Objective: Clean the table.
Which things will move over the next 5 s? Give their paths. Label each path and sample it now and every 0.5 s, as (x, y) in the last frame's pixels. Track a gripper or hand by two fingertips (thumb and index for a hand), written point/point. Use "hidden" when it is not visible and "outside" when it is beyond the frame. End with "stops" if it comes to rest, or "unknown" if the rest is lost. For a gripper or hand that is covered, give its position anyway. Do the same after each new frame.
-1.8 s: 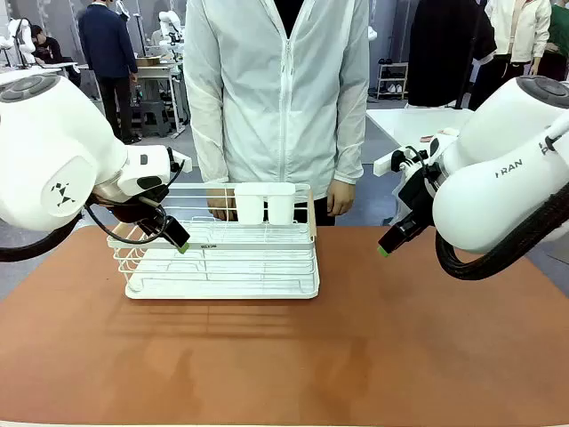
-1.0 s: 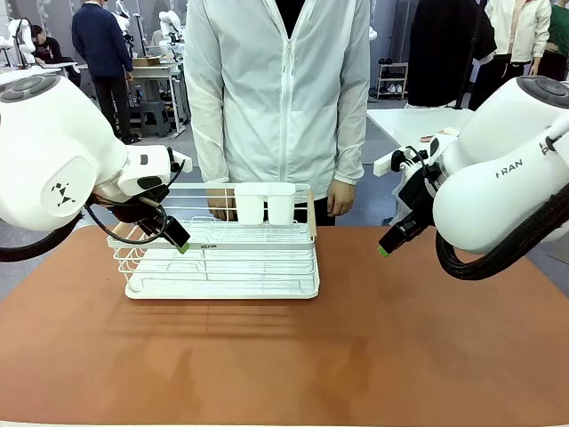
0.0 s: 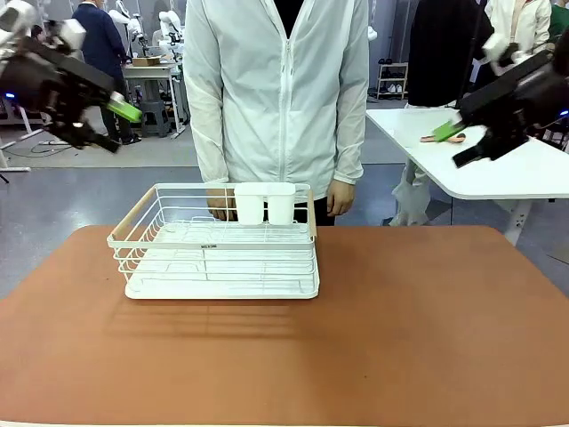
pink lint roller: (445, 136) (445, 136) (445, 136) (445, 136) (445, 136) (445, 136) (436, 131) (420, 122) (327, 121) (214, 122) (151, 145)
hand on the left: (233, 213)/(228, 220) (233, 213)/(228, 220) (234, 213)/(229, 220) (238, 215)/(232, 221) (247, 216)/(241, 224) (274, 213)/(269, 221) (325, 177)/(321, 186) (388, 121)/(385, 130) (314, 115)/(306, 118) (205, 120)/(190, 116) (145, 140)/(129, 136)
hand on the right: (329, 211)/(333, 215) (329, 210)/(332, 215) (329, 210)/(332, 214) (329, 200)/(332, 204) (325, 177)/(328, 182) (381, 144)/(394, 146) (410, 126)/(424, 127) (409, 120)/(419, 123) (385, 149)/(392, 154) (355, 188)/(359, 194) (361, 209)/(363, 215)
robot's left gripper: (141, 124)/(124, 151) (50, 118)/(40, 160) outside outside stops
robot's right gripper: (450, 165)/(432, 141) (524, 175)/(515, 133) outside outside stops

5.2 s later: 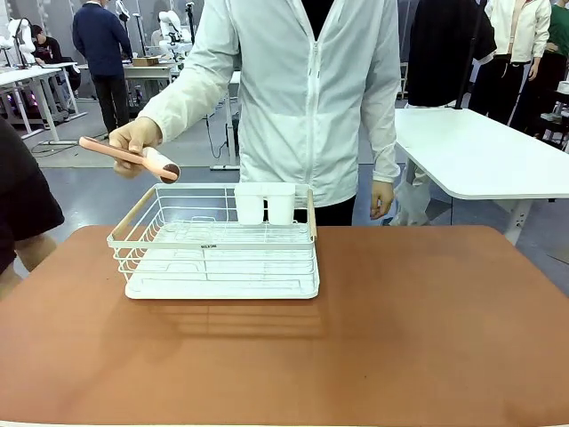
pink lint roller: (139, 159) (133, 156) (126, 154) (118, 157) (108, 156) (102, 157) (98, 157) (98, 159) (99, 162) (99, 158) (100, 156)
hand on the left: (134, 152)/(118, 149) (127, 149)/(113, 146) (120, 147)/(107, 144) (112, 149)/(98, 147) (102, 149)/(88, 145) (95, 148)/(81, 146) (91, 148)/(76, 146) (91, 150)/(75, 149) (92, 153)/(75, 152) (91, 150)/(76, 146) (87, 145)/(74, 148)
hand on the right: (373, 213)/(375, 218) (366, 213)/(368, 219) (357, 214)/(358, 221) (347, 214)/(348, 221) (346, 215)/(347, 222) (343, 217)/(344, 222) (342, 217)/(342, 222) stops
robot's left gripper: outside outside outside outside (23, 102)/outside (50, 113)/(31, 161) (62, 120)/(45, 168) (66, 121)/(51, 169) (76, 136)/(68, 166) (77, 145)/(75, 153) (77, 144)/(75, 153)

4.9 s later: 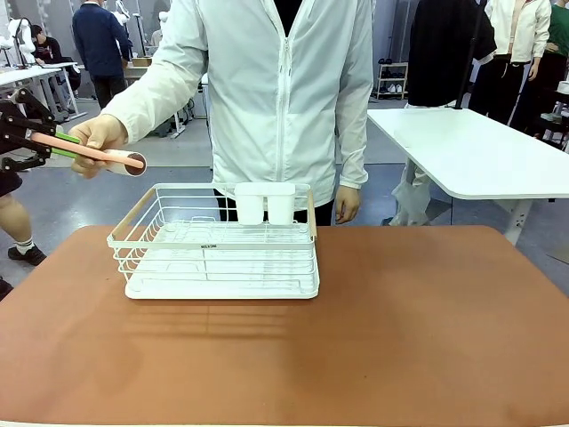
pink lint roller: (100, 156) (100, 156) (100, 156) (100, 156) (100, 156) (100, 156) (100, 156) (100, 156) (102, 152) (110, 148) (108, 193)
white dish rack: (218, 243) (218, 243) (218, 243) (218, 243) (221, 240) (265, 215) (339, 183) (338, 174) (305, 158) (277, 139) (273, 147)
hand on the left: (92, 148)/(76, 143) (71, 133)/(67, 165) (184, 201)/(180, 212) (169, 194)/(154, 210) (166, 188)/(148, 212) (201, 175)/(187, 203) (258, 161)/(241, 193) (260, 150)/(246, 181) (238, 134)/(225, 165) (211, 130)/(206, 154) (215, 130)/(208, 153)
hand on the right: (338, 217)/(339, 223) (340, 217)/(340, 223) (344, 219)/(346, 224) (336, 211)/(337, 221) (315, 215)/(326, 233) (345, 195)/(355, 221) (394, 158)/(400, 178) (384, 153)/(391, 175) (352, 143)/(360, 163) (326, 134)/(332, 149) (332, 134)/(339, 157)
robot's left gripper: (77, 144)/(75, 153) (77, 144)/(75, 154) (77, 144)/(75, 154) (77, 144)/(75, 154) (77, 144)/(75, 154) (77, 144)/(75, 154) (77, 144)/(75, 154) (77, 144)/(75, 154) (79, 139)/(77, 148) (93, 130)/(88, 137) (97, 179)/(90, 181)

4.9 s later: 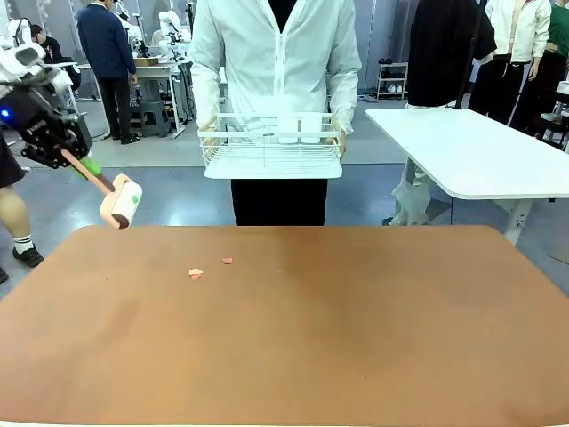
pink lint roller: (109, 191) (105, 200) (100, 209) (113, 221) (133, 236) (141, 249) (146, 257) (148, 260) (154, 262) (172, 265) (204, 266)
white dish rack: (271, 147) (279, 148) (287, 150) (288, 150) (281, 150) (278, 150) (279, 151) (280, 151) (281, 151) stops
hand on the left: (214, 130)/(207, 153) (220, 129)/(213, 152) (225, 128)/(219, 152) (225, 128)/(219, 151) (221, 128)/(214, 151) (220, 128)/(212, 151) (220, 128)/(212, 151) stops
hand on the right: (331, 134)/(338, 157) (337, 134)/(343, 156) stops
robot's left gripper: (97, 173)/(90, 176) (91, 194)/(83, 195) (91, 195)/(84, 196) (102, 200)/(94, 201) (129, 220)/(122, 223) (125, 232)/(119, 236) (133, 239)/(128, 244) (136, 246)/(131, 250) (136, 246)/(131, 250) (155, 250)/(150, 255) (192, 253)/(188, 258)

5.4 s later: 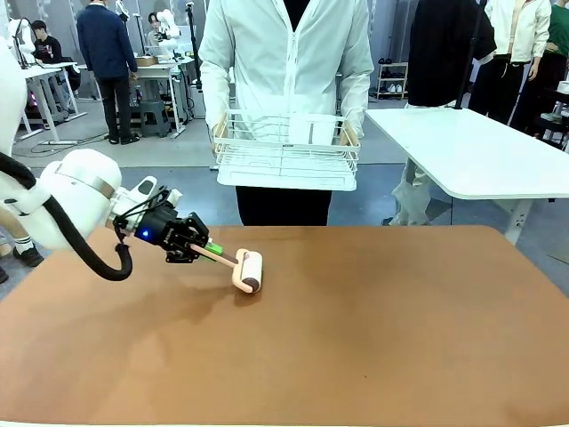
pink lint roller: (235, 267) (257, 268) (262, 240) (256, 237) (200, 223) (144, 207) (137, 207) (145, 214) (145, 215) (145, 217) (147, 227)
robot's left gripper: (219, 254)/(216, 259) (242, 254)/(238, 259) (248, 231)/(244, 236) (243, 219)/(239, 224) (201, 214)/(196, 218) (124, 188)/(117, 190) (131, 189)/(125, 190) (140, 195)/(133, 197) (139, 198)/(133, 200) (139, 198)/(133, 200) (141, 209)/(135, 211)

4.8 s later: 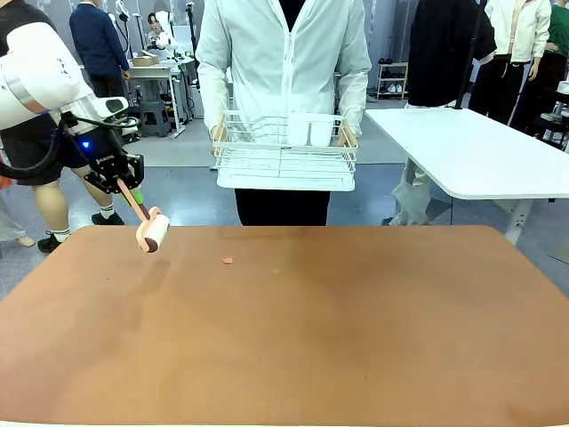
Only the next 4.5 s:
pink lint roller: (146, 220) (148, 238) (151, 248) (171, 249) (196, 250) (229, 251) (263, 252) (271, 225) (270, 216) (232, 188)
robot's left gripper: (140, 202)/(133, 203) (143, 222)/(136, 224) (144, 231)/(138, 234) (152, 232)/(146, 235) (187, 235)/(182, 238) (222, 238)/(217, 242) (250, 237)/(246, 241) (261, 215)/(256, 219) (259, 199)/(255, 203) (235, 179)/(229, 182)

